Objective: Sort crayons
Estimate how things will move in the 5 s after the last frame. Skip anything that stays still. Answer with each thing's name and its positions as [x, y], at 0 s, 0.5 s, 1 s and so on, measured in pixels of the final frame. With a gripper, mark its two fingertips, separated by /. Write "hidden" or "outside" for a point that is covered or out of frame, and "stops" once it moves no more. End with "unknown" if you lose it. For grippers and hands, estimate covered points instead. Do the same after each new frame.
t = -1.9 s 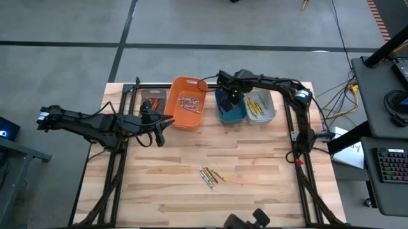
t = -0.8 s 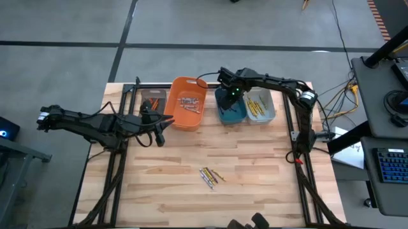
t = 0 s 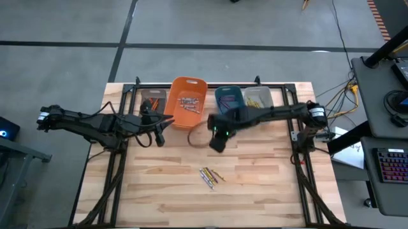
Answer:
purple crayon: [212, 175] [212, 175] [212, 175] [212, 175] [212, 175] [212, 175] [212, 175] hidden hidden hidden [205, 192]
yellow crayon: [209, 176] [209, 176] [209, 176] [209, 176] [209, 176] [209, 176] [209, 177] [207, 180] [205, 184] [201, 192] [196, 200]
yellow crayon: [208, 178] [208, 178] [208, 178] [208, 178] [208, 178] [208, 178] [208, 179] [206, 182] [205, 186] [201, 195] [198, 204]
gray crayon: [205, 177] [205, 177] [205, 177] [205, 177] [205, 177] [205, 177] [205, 178] [203, 181] [201, 186] [196, 196] [191, 206]
gray crayon: [208, 182] [208, 182] [208, 182] [208, 182] [208, 182] [208, 182] [207, 183] [204, 186] [200, 191] [195, 203] [190, 214]
robot's right gripper: [218, 138]/[220, 135] [219, 163]/[221, 160] [213, 174]/[215, 171] [223, 176]/[225, 173] [222, 175]/[222, 172] [221, 181]/[222, 174] [220, 181]/[221, 175] [221, 182]/[222, 176] [222, 178]/[222, 178] [227, 164]/[227, 164] [228, 127]/[229, 127]

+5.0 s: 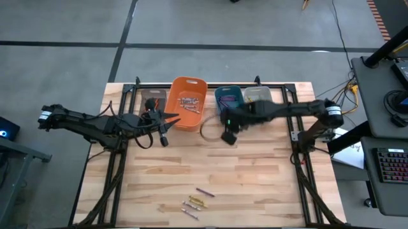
robot's left gripper: [179, 115]/[180, 118] [179, 117]/[180, 120] [179, 118]/[180, 121] [179, 118]/[180, 121] [179, 118]/[180, 121] [183, 123]/[184, 126] [194, 138]/[194, 141] [200, 157]/[199, 160] [203, 172]/[202, 175] [207, 179]/[205, 186] [207, 185]/[205, 192]
robot's right gripper: [228, 127]/[229, 127] [255, 99]/[255, 99] [263, 103]/[263, 103] [261, 106]/[262, 106] [260, 105]/[261, 104] [256, 99]/[257, 99] [248, 119]/[249, 118] [239, 142]/[239, 141] [238, 145]/[238, 143] [239, 154]/[240, 153] [240, 165]/[240, 163]

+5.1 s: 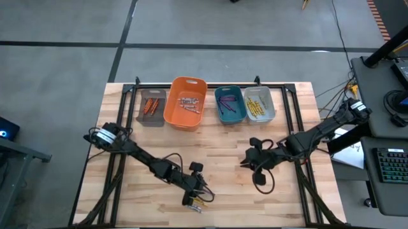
purple crayon: [206, 191] [206, 191] [207, 186] [214, 177] [213, 172] [208, 169] [209, 167] [209, 164] [210, 163] [210, 162] [215, 136]
robot's left gripper: [206, 186]/[205, 193] [206, 184]/[205, 191] [205, 186]/[204, 186] [210, 177]/[210, 177] [211, 172]/[211, 172] [209, 169]/[209, 169] [209, 167]/[209, 167] [209, 164]/[209, 164] [210, 163]/[210, 163] [209, 162]/[210, 163] [206, 148]/[208, 155]
robot's right gripper: [241, 166]/[241, 165] [240, 170]/[240, 168] [239, 171]/[239, 170] [234, 173]/[234, 171] [224, 175]/[224, 173] [222, 168]/[222, 167] [219, 166]/[219, 164] [218, 166]/[218, 161] [211, 167]/[210, 158] [208, 163]/[208, 162] [211, 141]/[211, 141]

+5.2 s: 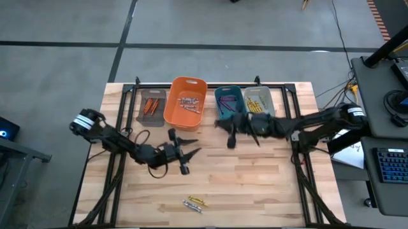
purple crayon: [218, 123] [223, 108] hidden [229, 107] hidden hidden [230, 106] stops
robot's left gripper: [199, 140]/[201, 147] [184, 128]/[186, 133] [181, 123]/[183, 127] [181, 123]/[183, 127] [184, 130]/[185, 134] [186, 143]/[187, 148] [194, 157]/[194, 162] [195, 176]/[194, 181] [200, 190]/[199, 195] [199, 190]/[197, 198] [198, 190]/[197, 198]
robot's right gripper: [215, 122]/[215, 122] [221, 94]/[221, 94] [224, 97]/[224, 97] [223, 99]/[225, 95] [222, 100]/[224, 96] [218, 117]/[219, 112] [222, 145]/[222, 141] [227, 170]/[227, 166] [226, 187]/[226, 183] [227, 192]/[227, 188] [227, 191]/[227, 187]

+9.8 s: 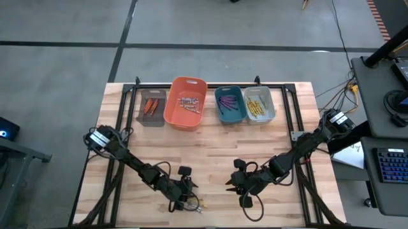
yellow crayon: [195, 198] [195, 198] [196, 191] [197, 183] [198, 177] [198, 173] [198, 170] [200, 172] [201, 176] [209, 159] [228, 114]
robot's left gripper: [198, 188]/[196, 195] [197, 190]/[195, 198] [196, 187]/[195, 194] [194, 181]/[194, 181] [197, 178]/[197, 178] [200, 174]/[201, 174] [200, 171]/[200, 171] [200, 175]/[200, 175] [203, 177]/[203, 177] [201, 171]/[202, 177] [189, 151]/[191, 158]
robot's right gripper: [227, 190]/[226, 185] [227, 190]/[226, 185] [227, 190]/[226, 185] [226, 188]/[226, 184] [216, 177]/[216, 172] [205, 180]/[205, 175] [202, 181]/[202, 176] [206, 178]/[207, 173] [202, 179]/[202, 174] [203, 172]/[203, 171] [225, 115]/[225, 115]

